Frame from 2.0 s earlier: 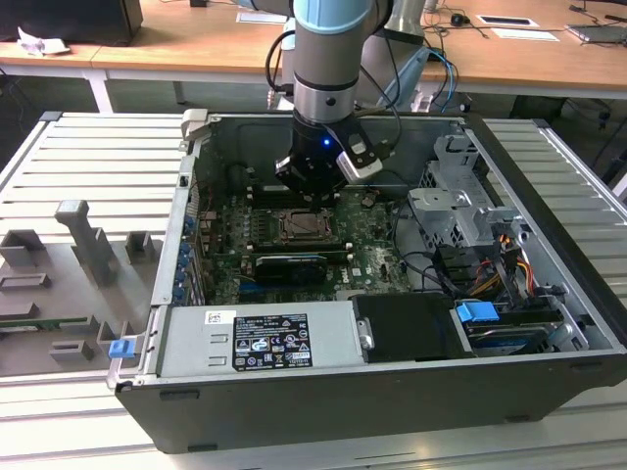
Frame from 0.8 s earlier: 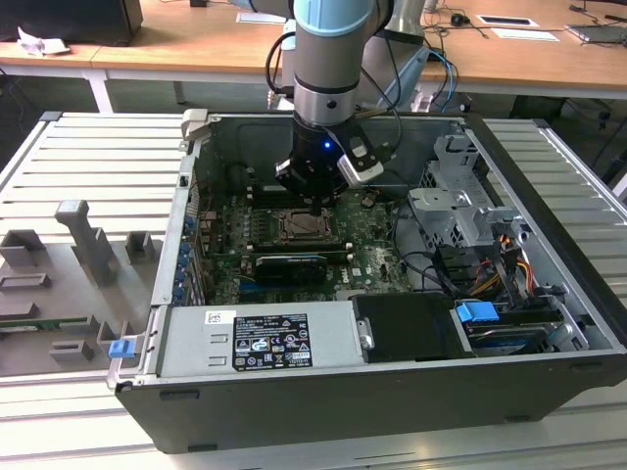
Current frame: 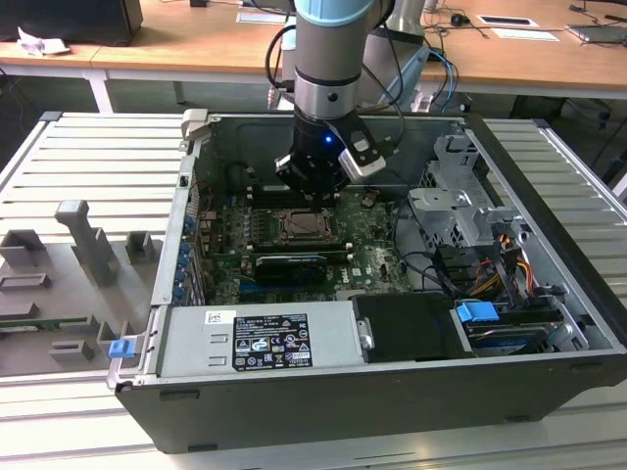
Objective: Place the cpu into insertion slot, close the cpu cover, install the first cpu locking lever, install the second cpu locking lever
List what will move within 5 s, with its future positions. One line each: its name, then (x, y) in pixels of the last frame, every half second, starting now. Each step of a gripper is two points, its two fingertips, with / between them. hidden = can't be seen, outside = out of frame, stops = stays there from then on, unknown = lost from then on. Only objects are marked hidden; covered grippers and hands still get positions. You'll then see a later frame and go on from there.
gripper: (315, 215)/(315, 215) (316, 213)/(316, 213) (317, 217)/(316, 217) (317, 214)/(317, 214) (318, 217)/(317, 217) (318, 220)/(318, 220) (319, 219)/(318, 219) (319, 226)/(319, 226) (318, 229)/(318, 229) (313, 234)/(313, 234) (298, 239)/(298, 239)

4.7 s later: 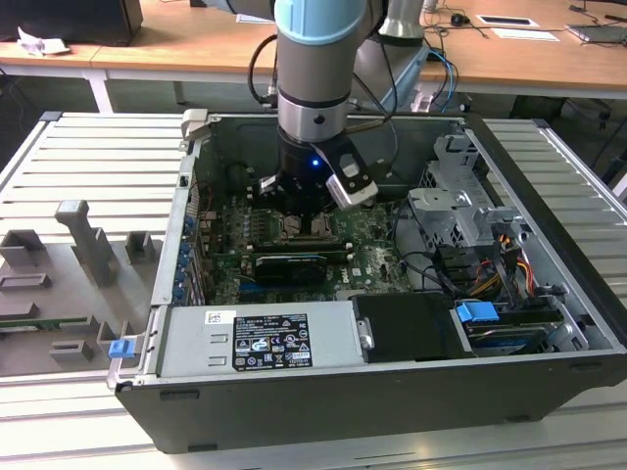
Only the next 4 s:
metal cpu locking lever: (311, 229) (308, 231) (305, 232) (303, 234) (300, 236) (298, 238) stops
gripper: (306, 235)/(305, 235) (297, 240)/(297, 240) (296, 244)/(296, 244) (292, 241)/(292, 241) (284, 244)/(283, 244) (278, 245)/(277, 245) stops

